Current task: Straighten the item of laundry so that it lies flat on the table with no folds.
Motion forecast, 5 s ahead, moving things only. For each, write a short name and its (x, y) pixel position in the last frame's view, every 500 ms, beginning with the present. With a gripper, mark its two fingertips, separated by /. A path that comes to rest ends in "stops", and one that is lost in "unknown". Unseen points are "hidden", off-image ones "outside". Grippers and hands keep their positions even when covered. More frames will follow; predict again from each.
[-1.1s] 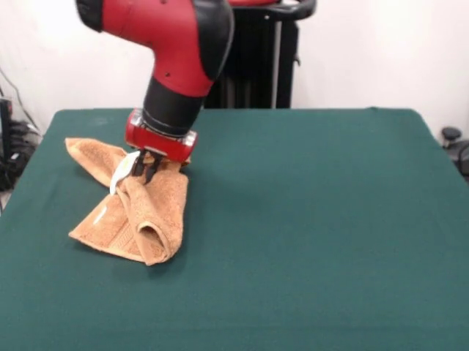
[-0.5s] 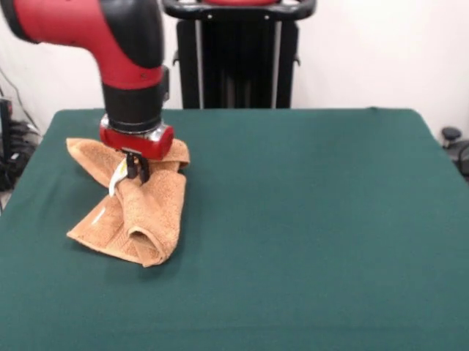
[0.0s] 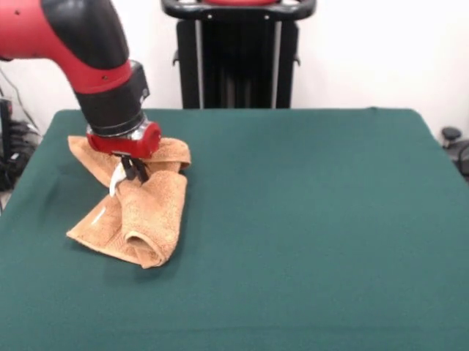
orange towel: (134, 200) (136, 200) (149, 212) (259, 234) (342, 242) (378, 247) (373, 245) (349, 238) (335, 235) (330, 234) (328, 227)
gripper: (143, 184)/(142, 184) (144, 184)/(144, 184) (157, 187)/(157, 188) (261, 200)/(261, 200) (350, 209)/(350, 209) (371, 216)/(371, 216) (365, 212)/(365, 212) (330, 210)/(330, 210) (313, 210)/(313, 210) (310, 209)/(310, 209) (306, 206)/(306, 206)

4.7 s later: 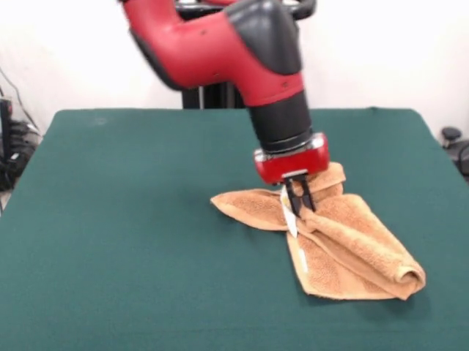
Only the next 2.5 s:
orange towel: (329, 234) (327, 222) (340, 162) (343, 118) (344, 82) (350, 64)
gripper: (310, 212)/(310, 212) (312, 196)/(312, 196) (342, 133)/(342, 133) (346, 85)/(346, 85) (349, 45)/(349, 45) (354, 28)/(354, 28)

